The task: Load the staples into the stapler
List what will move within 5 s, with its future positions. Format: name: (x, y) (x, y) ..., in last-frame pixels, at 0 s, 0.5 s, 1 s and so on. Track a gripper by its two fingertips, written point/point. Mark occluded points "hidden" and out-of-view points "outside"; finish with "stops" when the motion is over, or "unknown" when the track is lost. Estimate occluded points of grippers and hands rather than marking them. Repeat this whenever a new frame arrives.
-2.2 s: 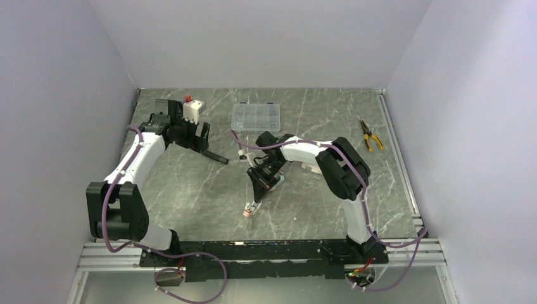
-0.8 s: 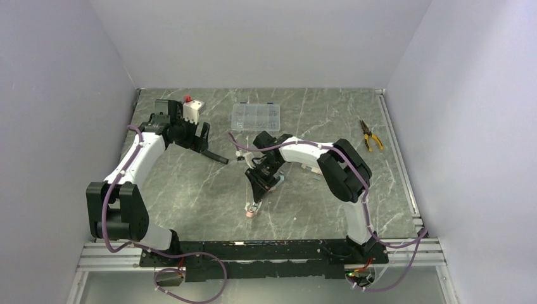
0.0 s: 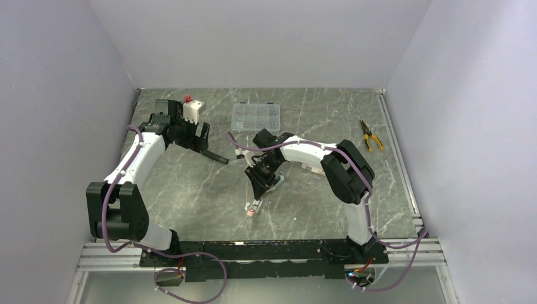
robot's left gripper: (189, 139)/(208, 146) (189, 138)/(208, 146) (189, 138)/(208, 146) (189, 138)/(208, 146) (188, 138)/(208, 146) (188, 138)/(208, 146) (188, 138)/(208, 146) (204, 139)/(218, 151) (252, 180)/(252, 201) (255, 201)/(250, 222) (253, 198)/(249, 214)
robot's right gripper: (256, 199)/(257, 197) (256, 198)/(258, 196) (256, 198)/(257, 196) (255, 199)/(257, 197) (255, 198)/(257, 197) (256, 200)/(257, 198) (256, 200)/(257, 199) (255, 188)/(257, 183) (297, 157)/(301, 152) (305, 161)/(310, 154) (304, 162)/(310, 156)

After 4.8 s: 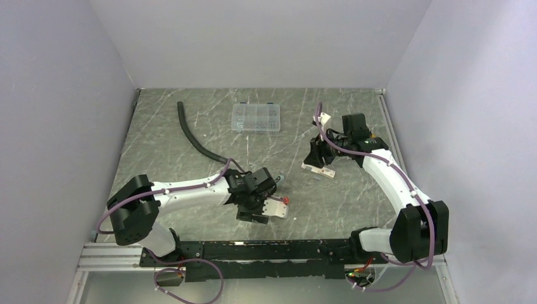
robot's left gripper: (254, 199)/(249, 217) (251, 195)/(247, 210) (255, 196)/(250, 210) (255, 198)/(250, 209) (255, 201)/(251, 208) (255, 200)/(253, 206) (257, 194)/(253, 205) (260, 178)/(255, 197) (255, 185)/(259, 204) (254, 190)/(264, 205) (253, 192)/(263, 205)

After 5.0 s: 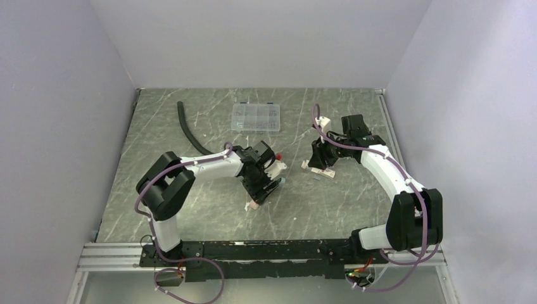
pink mini stapler: (257, 201) (258, 197) (256, 194) (260, 184) (265, 175) (272, 170) (273, 168) (273, 167) (273, 166) (269, 166) (254, 168)
robot's left gripper: (254, 193)/(261, 204) (248, 190)/(255, 207) (248, 191)/(251, 199) (250, 190)/(251, 195) (267, 165)/(267, 171) (267, 168)/(267, 174) (267, 166)/(267, 172) (268, 165)/(268, 170) (266, 164)/(266, 170) (267, 163)/(267, 168) (249, 165)/(250, 170)
robot's right gripper: (309, 164)/(313, 159) (308, 163)/(313, 158) (307, 163)/(313, 157) (301, 158)/(311, 150) (280, 164)/(284, 158) (277, 158)/(279, 156) (273, 159)/(274, 160) (270, 161)/(272, 162) (271, 162)/(272, 163) (272, 161)/(273, 161) (279, 160)/(281, 161)

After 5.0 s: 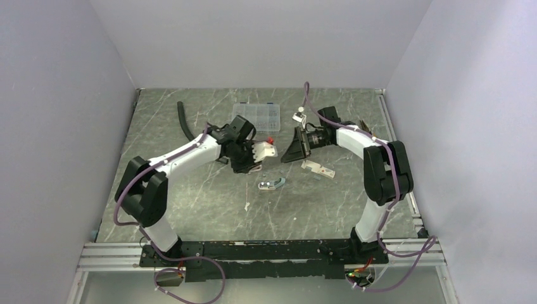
pink mini stapler: (253, 168) (230, 192) stops
robot's left gripper: (246, 166)/(247, 172) (223, 191)/(223, 196) (223, 181)/(223, 201) (223, 159)/(230, 180) (224, 156)/(232, 174) (225, 154)/(235, 171) (225, 152)/(236, 168) (209, 150)/(224, 164) (187, 145)/(206, 157) stops
robot's right gripper: (281, 160)/(283, 161) (286, 169)/(292, 163) (288, 174)/(294, 167) (279, 186)/(285, 178) (276, 185)/(282, 180) (278, 178)/(281, 175) (279, 172)/(282, 169) (269, 177)/(272, 172) (267, 181)/(270, 177) (266, 183)/(271, 173) (257, 186)/(264, 172)

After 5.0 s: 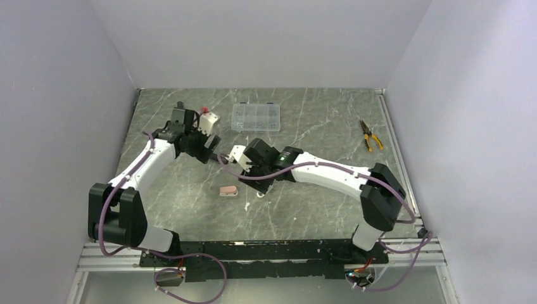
light blue mini stapler: (263, 191) (263, 191) (263, 191) (264, 191) (264, 192) (265, 192) (265, 175) (266, 160) (268, 161) (268, 161) hidden
robot's left gripper: (192, 144)/(210, 156) (221, 150)/(231, 166) (217, 149)/(227, 163) (212, 146)/(223, 158) (214, 143)/(224, 153) (213, 144)/(224, 153) (224, 137)/(233, 142) (256, 146)/(259, 142) (268, 159)/(271, 154) (271, 167)/(273, 162) (272, 166)/(273, 164)
robot's right gripper: (258, 187)/(265, 172) (273, 189)/(275, 170) (270, 193)/(267, 173) (266, 195)/(262, 182) (267, 200)/(264, 185) (270, 195)/(269, 189) (272, 180)/(272, 173) (271, 164)/(272, 157) (273, 165)/(275, 159) stops

